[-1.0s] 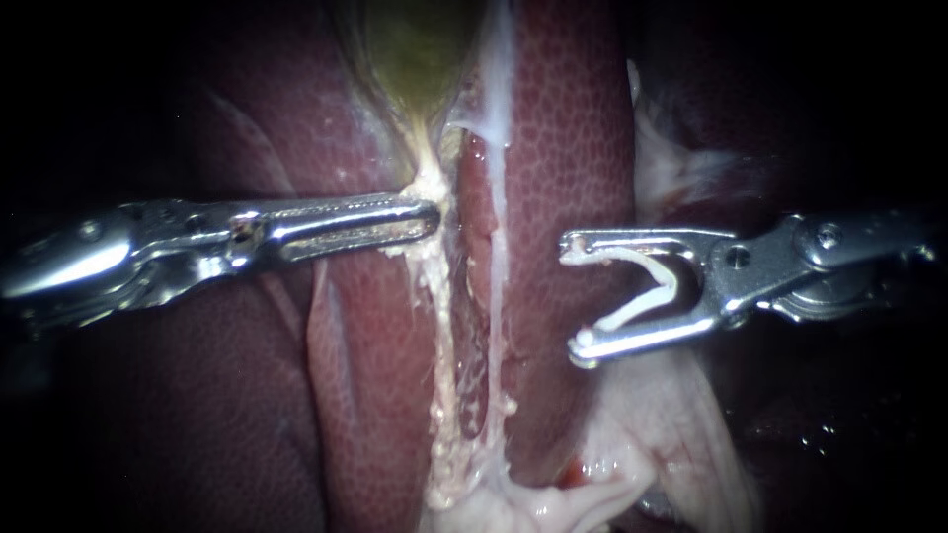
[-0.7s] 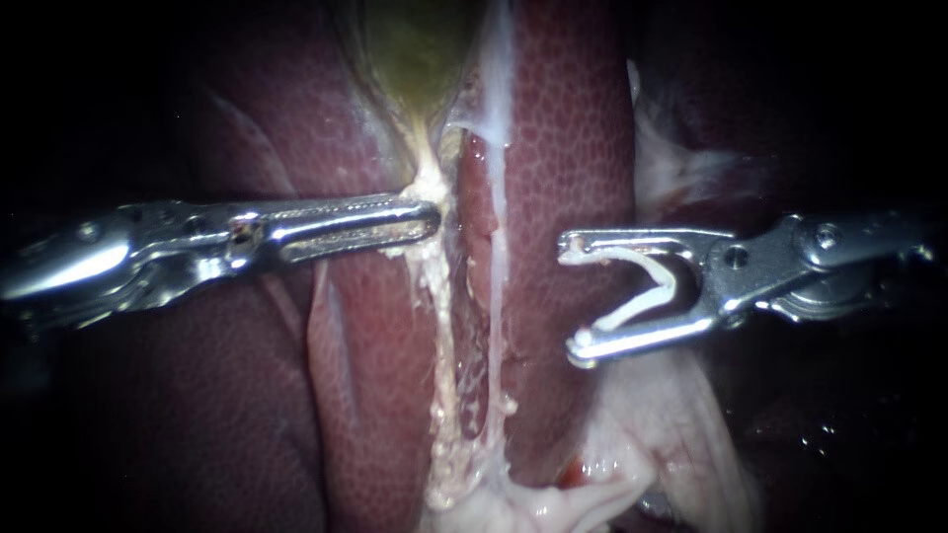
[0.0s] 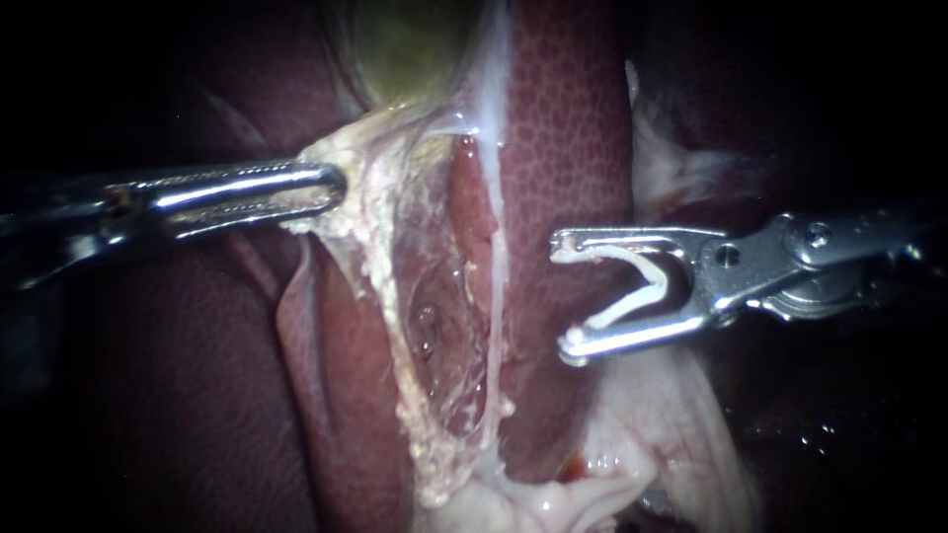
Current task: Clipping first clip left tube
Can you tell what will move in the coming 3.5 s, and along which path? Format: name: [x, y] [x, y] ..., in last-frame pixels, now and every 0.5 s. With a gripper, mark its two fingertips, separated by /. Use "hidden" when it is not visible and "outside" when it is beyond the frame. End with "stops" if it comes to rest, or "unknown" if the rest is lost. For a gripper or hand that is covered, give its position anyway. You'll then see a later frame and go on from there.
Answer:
white surgical clip: [621, 286] [588, 296] [476, 330] [454, 361] [432, 392] [414, 413] [401, 416] [391, 417]
right gripper: [551, 243]/[560, 351] [520, 255]/[527, 361] [418, 290]/[419, 385] [397, 322]/[400, 416] [376, 354]/[380, 448] [357, 376]/[363, 467] [347, 392]/[350, 453] [339, 415]/[339, 434]

